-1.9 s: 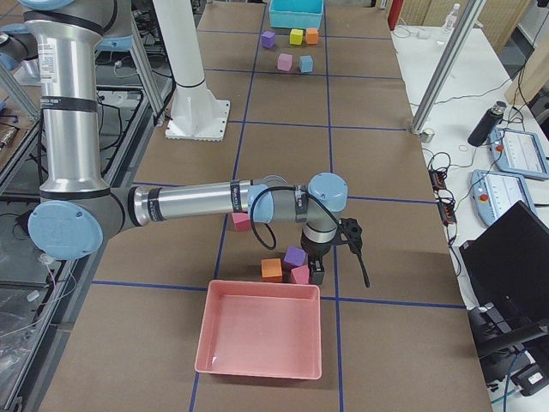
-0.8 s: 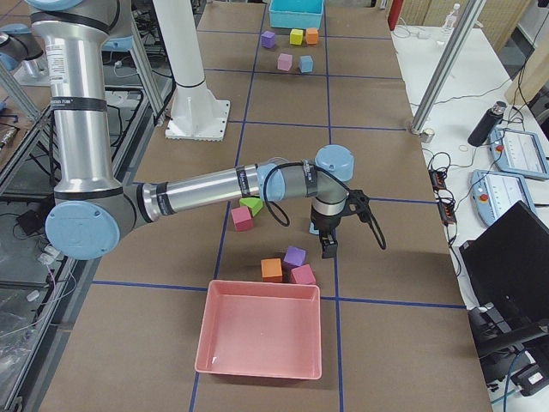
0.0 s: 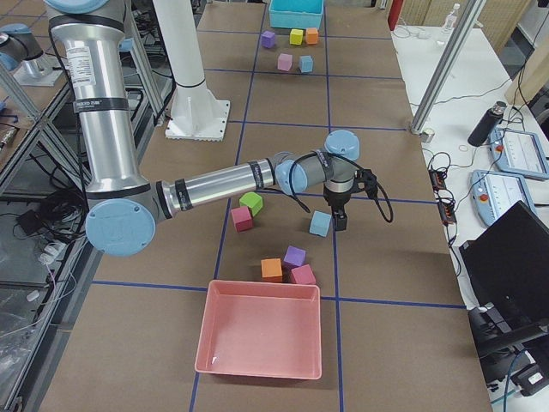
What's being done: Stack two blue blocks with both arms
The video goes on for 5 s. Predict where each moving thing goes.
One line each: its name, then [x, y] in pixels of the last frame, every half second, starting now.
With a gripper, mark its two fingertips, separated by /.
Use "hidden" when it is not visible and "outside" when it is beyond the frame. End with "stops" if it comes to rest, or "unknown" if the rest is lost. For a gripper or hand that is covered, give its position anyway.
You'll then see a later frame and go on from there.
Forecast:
light blue block: [320, 223] [320, 223] [320, 223] [318, 224] [315, 225] [313, 226] [321, 198] [328, 151] [311, 118] [305, 116] [300, 118]
robot's right gripper: [331, 206]/[337, 230] [328, 206]/[328, 227] [324, 211]/[323, 231] [320, 216]/[319, 235] [315, 217]/[315, 236] [313, 221]/[315, 236] [325, 196]/[329, 206] [328, 149]/[330, 158] [314, 117]/[313, 124] [301, 113]/[299, 120] [298, 116]/[296, 124]

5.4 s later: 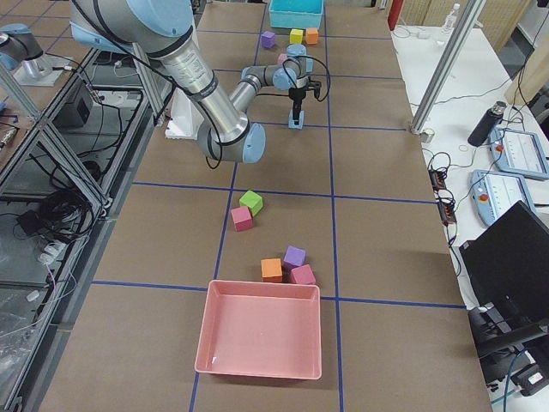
robot's left gripper: outside outside outside outside [329, 6]/[329, 13] [319, 28]/[321, 36] [311, 47]/[313, 56] [308, 55]/[311, 63] [304, 57]/[306, 66] [301, 62]/[303, 71] [301, 65]/[302, 71]
robot's right gripper: [298, 113]/[297, 124] [321, 99]/[320, 112] [355, 110]/[359, 126] [365, 156]/[374, 177] [348, 211]/[357, 235] [332, 240]/[340, 266] stops

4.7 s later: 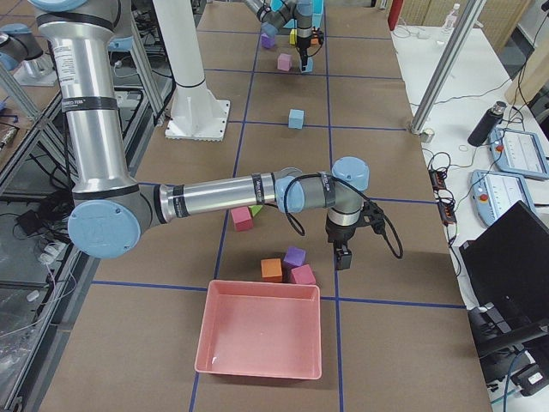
light blue block: [305, 64] [308, 68] [311, 73] [310, 86] [306, 98] [301, 103] [298, 106] stops
robot's left gripper: [301, 64]/[302, 71] [302, 65]/[303, 70] [309, 70]/[310, 76] [307, 87]/[306, 93] [303, 101]/[301, 107] [300, 103]/[297, 110] [295, 106]/[293, 113] [295, 105]/[291, 114] [296, 93]/[291, 103] [313, 59]/[309, 68] [332, 23]/[326, 31]
robot's right gripper: [331, 243]/[339, 268] [331, 243]/[339, 269] [330, 247]/[337, 273] [329, 248]/[336, 274] [328, 249]/[335, 275] [328, 250]/[334, 276] [328, 250]/[334, 276] [328, 250]/[334, 276] [328, 250]/[334, 276] [327, 250]/[334, 276] [324, 253]/[330, 279]

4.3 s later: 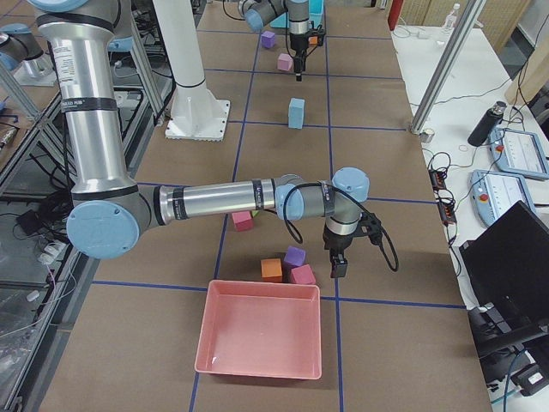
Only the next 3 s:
robot's left gripper: [304, 70]/[301, 79] [328, 36]/[323, 44] [331, 4]/[326, 12] outside outside stops
robot's right gripper: [328, 250]/[334, 276] [325, 252]/[331, 278] [322, 256]/[327, 283] [310, 273]/[313, 303] [306, 277]/[308, 308] stops

